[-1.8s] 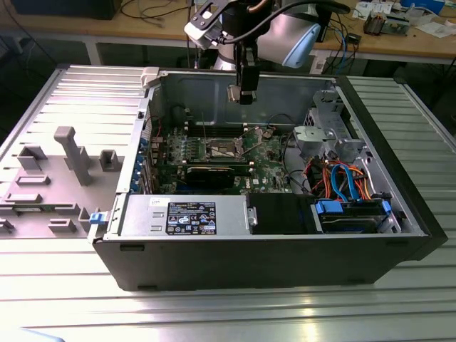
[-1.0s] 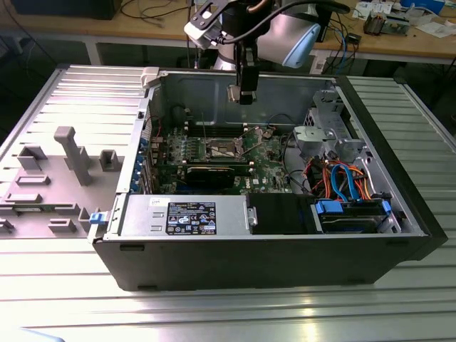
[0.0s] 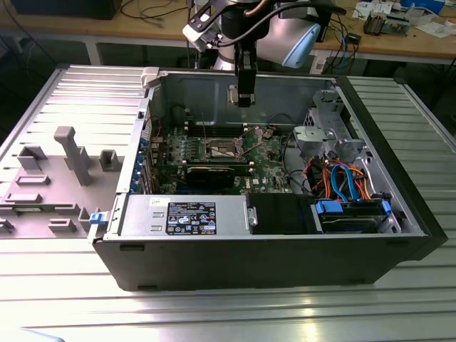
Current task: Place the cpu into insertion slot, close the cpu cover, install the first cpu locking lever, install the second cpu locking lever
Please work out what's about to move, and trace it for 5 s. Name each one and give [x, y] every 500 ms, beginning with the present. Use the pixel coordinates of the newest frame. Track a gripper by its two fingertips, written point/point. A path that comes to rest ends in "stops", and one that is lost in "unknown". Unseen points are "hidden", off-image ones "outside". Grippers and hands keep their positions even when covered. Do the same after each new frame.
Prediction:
silver CPU chip: [241, 96] [241, 98] [240, 99] [240, 100] [240, 101] [240, 101] [240, 102] [240, 102] [238, 104] [236, 106] [234, 109]
gripper: [243, 111]/[242, 96] [242, 113]/[241, 98] [242, 114]/[240, 99] [242, 114]/[240, 100] [242, 115]/[240, 100] [241, 116]/[240, 102] [241, 116]/[240, 102] [241, 116]/[240, 102] [241, 117]/[239, 103] [237, 120]/[236, 106] [236, 122]/[234, 108]

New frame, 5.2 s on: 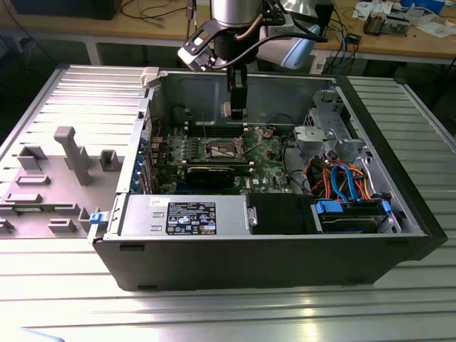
silver CPU chip: [234, 110] [234, 111] [234, 112] [232, 115] [230, 118] [230, 120] [229, 121] stops
gripper: [236, 123]/[234, 108] [236, 123]/[234, 109] [235, 125]/[234, 111] [233, 128]/[232, 114] [232, 131]/[230, 117] [231, 133]/[230, 119] [231, 135]/[229, 121] stops

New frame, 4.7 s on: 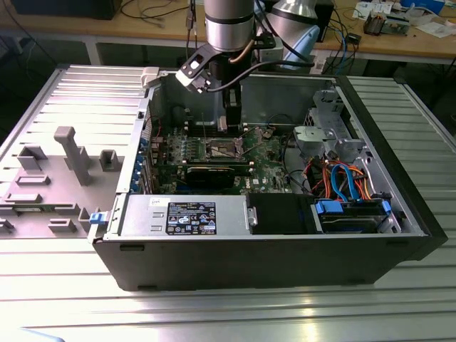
silver CPU chip: [229, 123] [229, 125] [228, 127] [227, 128] [227, 129] [227, 129] [226, 130] [225, 131] [224, 133] [223, 135] [223, 138]
gripper: [231, 136]/[230, 122] [231, 140]/[229, 125] [229, 141]/[228, 127] [229, 142]/[227, 127] [229, 142]/[227, 127] [228, 142]/[227, 127] [228, 142]/[226, 128] [227, 144]/[226, 130] [226, 146]/[224, 132] [224, 149]/[223, 135] [224, 152]/[223, 138]

